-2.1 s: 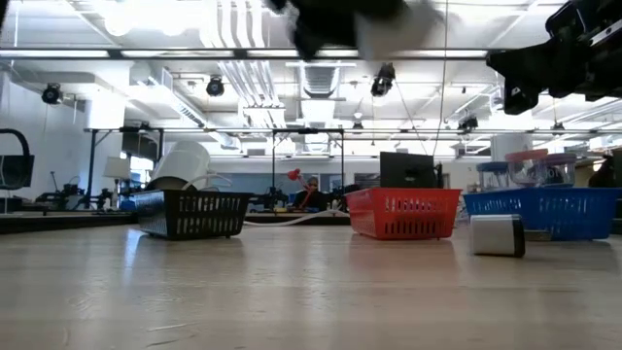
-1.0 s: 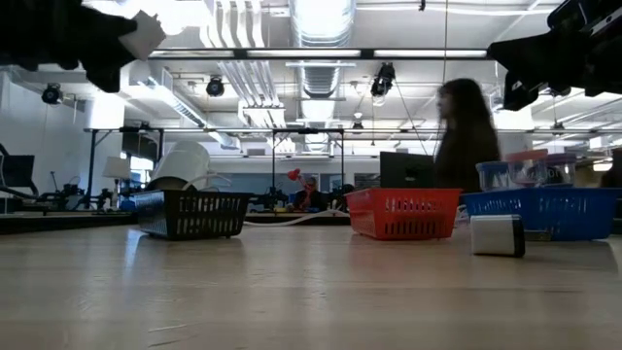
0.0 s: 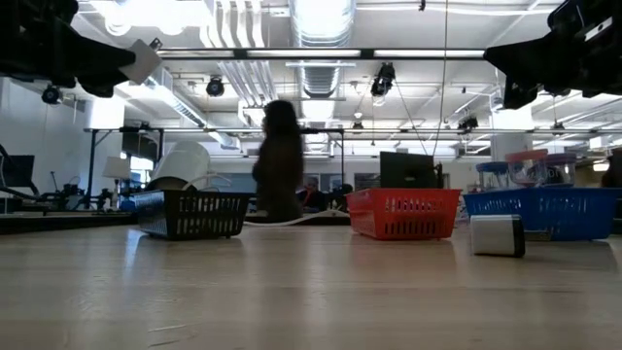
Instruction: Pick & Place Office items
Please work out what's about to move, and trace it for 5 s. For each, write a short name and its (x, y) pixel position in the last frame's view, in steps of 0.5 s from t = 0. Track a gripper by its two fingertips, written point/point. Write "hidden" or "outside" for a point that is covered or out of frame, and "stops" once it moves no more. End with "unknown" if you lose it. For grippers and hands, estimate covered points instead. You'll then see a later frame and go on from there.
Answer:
white power adapter: (140, 61) (142, 39) (167, 20) (183, 61) (190, 140) (188, 184) (187, 197) (187, 203) stops
robot's left gripper: (147, 67)/(136, 59) (148, 56)/(138, 47) (161, 13)/(158, 0) (198, 59)/(200, 55) (206, 147)/(208, 146) (189, 186)/(193, 186) (181, 198)/(185, 199) (192, 183)/(199, 181) (227, 40)/(221, 33) (195, 43)/(194, 43) (170, 73)/(170, 73)
robot's right gripper: (484, 55)/(484, 55) (484, 58)/(484, 58) (483, 61)/(483, 61) (483, 61)/(483, 61) (483, 62)/(483, 62) (483, 62)/(483, 62) (482, 62)/(482, 62) (482, 63)/(482, 63) (482, 66)/(482, 66) (481, 70)/(481, 70) (478, 78)/(478, 78)

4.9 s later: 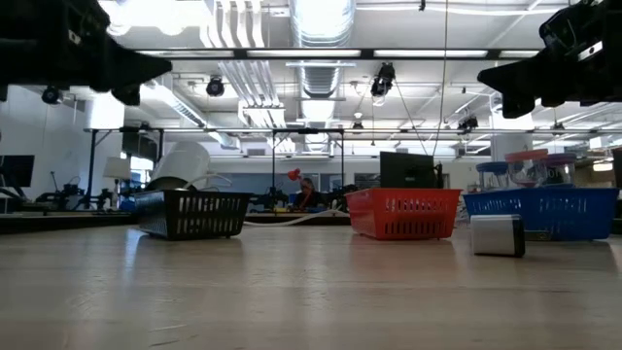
silver and black USB charger: (498, 235) (498, 235) (498, 235) (498, 235) (498, 235) (495, 235) (490, 233) (487, 232) (485, 232) (483, 232) (469, 204)
robot's left gripper: (172, 60)/(171, 60) (167, 80)/(167, 80) (168, 82)/(167, 81) (168, 79)/(167, 78) (167, 73)/(167, 73) (167, 72)/(167, 72) (167, 73)/(167, 73) (167, 75)/(167, 75) (167, 78)/(167, 78) stops
robot's right gripper: (478, 77)/(478, 77) (478, 75)/(478, 76) (475, 58)/(475, 58) (482, 83)/(482, 83) (478, 130)/(472, 147) (503, 219)/(483, 223) (508, 254)/(480, 246) (494, 243)/(479, 240) (501, 244)/(474, 240) (506, 244)/(461, 237) (491, 243)/(472, 241)

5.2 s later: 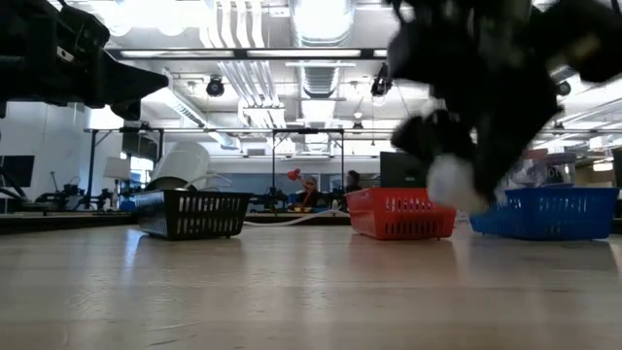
silver and black USB charger: (461, 185) (445, 36) (478, 8) (495, 22) (507, 36) (507, 16) hidden hidden hidden hidden hidden
robot's left gripper: (167, 81)/(167, 80) (167, 83)/(167, 83) (168, 79)/(167, 79) (168, 76)/(167, 76) (168, 76)/(167, 76) (168, 78)/(167, 78) (186, 26)/(186, 26) outside outside outside outside
robot's right gripper: (479, 207)/(457, 212) (432, 33)/(419, 46) outside/(464, 10) (497, 18)/(485, 28) (502, 34)/(489, 44) (502, 24)/(488, 35) outside outside outside outside outside

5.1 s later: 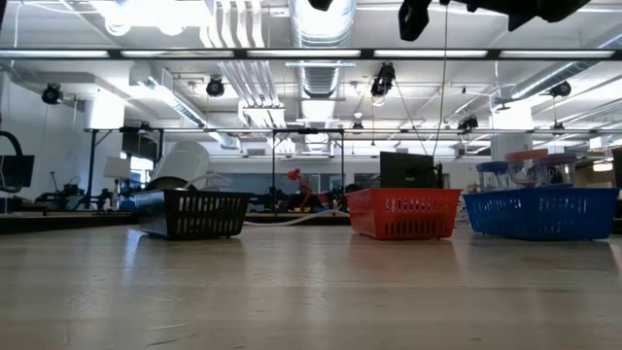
silver and black USB charger: hidden hidden hidden hidden hidden (207, 22) (172, 71) (168, 79) (171, 75) (176, 131) (179, 179)
robot's left gripper: outside outside outside outside outside (210, 15)/(209, 7) (177, 74)/(174, 65) (172, 87)/(168, 78) (174, 75)/(175, 67) (179, 136)/(177, 134) (184, 174)/(182, 176)
robot's right gripper: outside outside outside outside outside (488, 29)/(487, 31) (490, 58)/(490, 58) stops

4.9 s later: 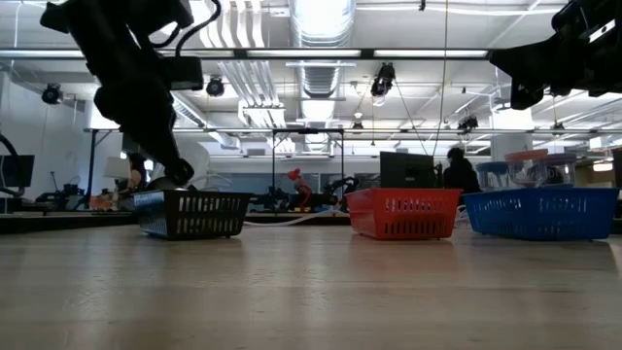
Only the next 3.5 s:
silver and black USB charger: (179, 172) (178, 208) (178, 215) stops
robot's left gripper: (183, 170)/(181, 171) (187, 179)/(183, 183) (197, 124)/(193, 119) (178, 51)/(178, 51) (153, 57)/(153, 57) (159, 84)/(159, 84) stops
robot's right gripper: (490, 59)/(490, 59) (490, 59)/(490, 59) (490, 59)/(490, 59) (490, 62)/(490, 63) (489, 63)/(489, 63) (486, 72)/(486, 72) (487, 71)/(487, 71) (487, 63)/(487, 63)

